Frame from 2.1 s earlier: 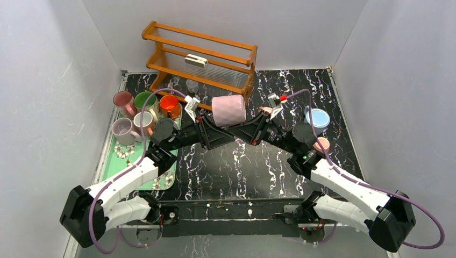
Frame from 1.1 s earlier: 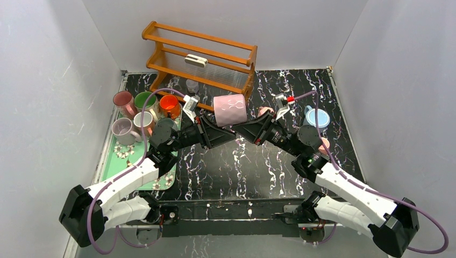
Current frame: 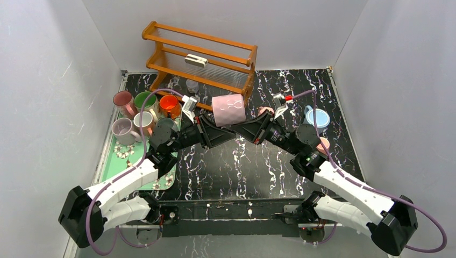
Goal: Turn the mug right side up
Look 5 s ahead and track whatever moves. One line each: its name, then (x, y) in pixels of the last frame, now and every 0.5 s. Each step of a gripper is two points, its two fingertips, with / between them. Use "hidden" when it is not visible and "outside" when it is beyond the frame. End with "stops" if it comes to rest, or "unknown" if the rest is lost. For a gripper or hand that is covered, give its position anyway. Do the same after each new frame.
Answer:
mauve patterned mug: (229, 110) (216, 106) (184, 114) (160, 120) (153, 124) hidden hidden hidden hidden hidden hidden
robot's left gripper: (234, 134)/(234, 135) (224, 127)/(224, 127) (195, 127)/(196, 127) (170, 138)/(172, 138) (161, 140)/(163, 139) (152, 143)/(154, 141) (147, 147)/(149, 146) (141, 153)/(142, 151) (135, 159)/(136, 157) stops
robot's right gripper: (232, 126)/(232, 125) (239, 131)/(244, 124) (244, 135)/(253, 129) (247, 138)/(259, 136) (250, 138)/(263, 137) (250, 139)/(265, 138) stops

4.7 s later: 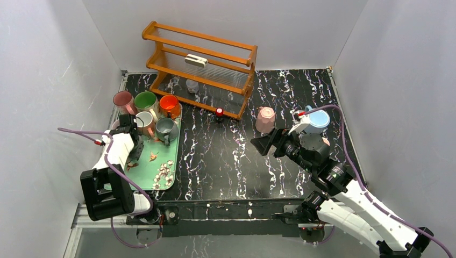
robot's left gripper: (137, 158)/(138, 156) (133, 158)/(136, 150) (126, 151)/(133, 133) (145, 133)/(161, 119) (187, 126)/(203, 123) (195, 131)/(210, 131) (194, 129)/(209, 130) (193, 129)/(208, 129) stops
robot's right gripper: (252, 139)/(267, 138) (253, 139)/(268, 138) (257, 134)/(275, 139) (267, 128)/(285, 140) (288, 126)/(303, 142) (305, 131)/(312, 148) (307, 137)/(312, 153) (308, 143)/(311, 156) (311, 149)/(314, 159) (311, 149)/(314, 157) (312, 151)/(313, 153)

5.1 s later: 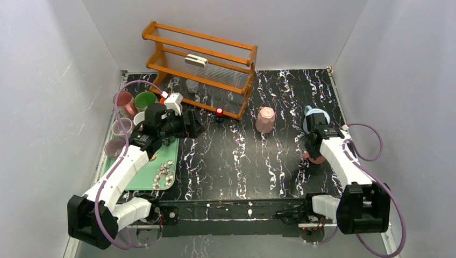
smooth salmon mug: (316, 153) (308, 136) (285, 129) (277, 114) (266, 111) (259, 115) (260, 113) (253, 118) (226, 123) (186, 128) (155, 132)
robot's left gripper: (190, 128)/(206, 129) (191, 129)/(206, 128) (201, 124)/(211, 121) (216, 127)/(220, 123) (239, 133)/(243, 130) (256, 135)/(258, 133) (257, 131)/(258, 131) (249, 134)/(250, 134) (225, 134)/(226, 134) (184, 136)/(185, 136) (157, 144)/(159, 143)
robot's right gripper: (311, 151)/(312, 153) (303, 140)/(304, 142) (282, 135)/(283, 137) (276, 122)/(277, 123) (267, 122)/(267, 122) (260, 127)/(260, 127) (261, 127)/(261, 127) (258, 133)/(260, 133) (261, 131)/(267, 130) (261, 133)/(268, 133) (260, 134)/(268, 135)

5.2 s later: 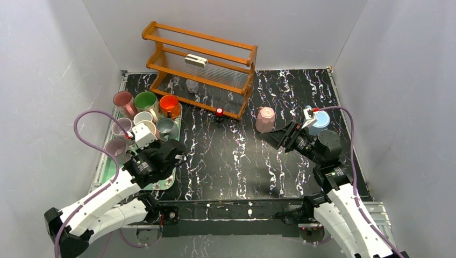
smooth salmon mug: (147, 133) (142, 137) (142, 140) (142, 142) (142, 142) hidden hidden (142, 142) stops
faceted pink mug: (265, 120) (265, 120) (265, 120) (265, 120) (265, 120) (265, 120) (265, 120) (265, 120) (263, 126) (261, 132) (262, 144)
robot's left gripper: (154, 143)/(156, 142) (148, 147)/(150, 146) (151, 150)/(153, 149) (149, 152)/(151, 150) (146, 149)/(156, 138) (155, 133)/(174, 123) (170, 135)/(190, 133) stops
robot's right gripper: (261, 134)/(269, 135) (261, 135)/(269, 137) (261, 134)/(270, 138) (262, 133)/(274, 141) (268, 133)/(282, 143) (267, 124)/(284, 130) (265, 110)/(280, 113) (263, 107)/(277, 107) (261, 109)/(273, 109) (257, 119)/(267, 117) (256, 132)/(266, 129)

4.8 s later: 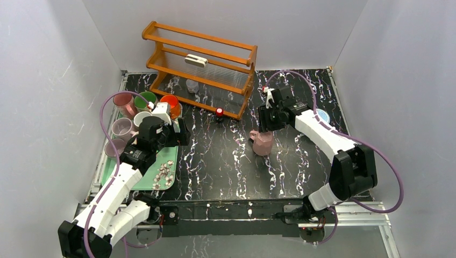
faceted pink mug: (262, 143) (262, 145) (263, 145) (265, 148) (261, 148) (247, 150) (235, 144) (233, 146) (233, 148) (235, 148) (233, 151)
robot's left gripper: (171, 134)/(191, 133) (171, 134)/(190, 133) (170, 135)/(190, 134) (171, 135)/(190, 134) (173, 135)/(192, 135) (197, 129)/(208, 131) (215, 124)/(218, 124) (227, 130)/(229, 132) (231, 129)/(232, 130) (235, 129)/(235, 130) (238, 128)/(239, 128)
robot's right gripper: (259, 131)/(268, 129) (250, 130)/(260, 126) (250, 138)/(259, 133) (254, 143)/(258, 140) (250, 141)/(253, 139) (238, 141)/(240, 139) (230, 135)/(231, 133) (229, 135)/(229, 133) (229, 136)/(229, 134) (230, 136)/(230, 134) (233, 136)/(233, 133)

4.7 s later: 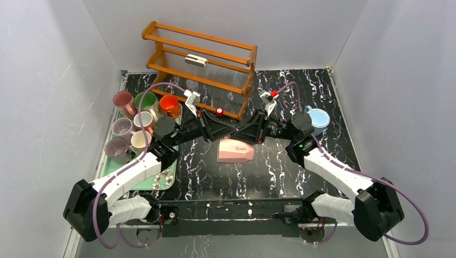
faceted pink mug: (236, 150) (231, 152) (213, 155) (191, 155) (182, 155) (180, 154) (169, 154) (161, 156) (158, 156) (161, 152) (163, 151)
robot's left gripper: (236, 129)/(236, 130) (239, 130)/(240, 131) (219, 145)/(220, 146) (200, 143)/(201, 144) (191, 144)/(192, 145) (187, 143)/(188, 144) (179, 140)/(181, 141) (165, 145)/(166, 147) (167, 145)/(169, 146) (173, 140)/(174, 141) (177, 142)/(178, 144)
robot's right gripper: (231, 136)/(231, 134) (234, 140)/(236, 135) (246, 146)/(253, 135) (251, 149)/(260, 138) (251, 149)/(260, 138) (250, 149)/(260, 138) (252, 150)/(262, 138) (256, 154)/(266, 140) stops

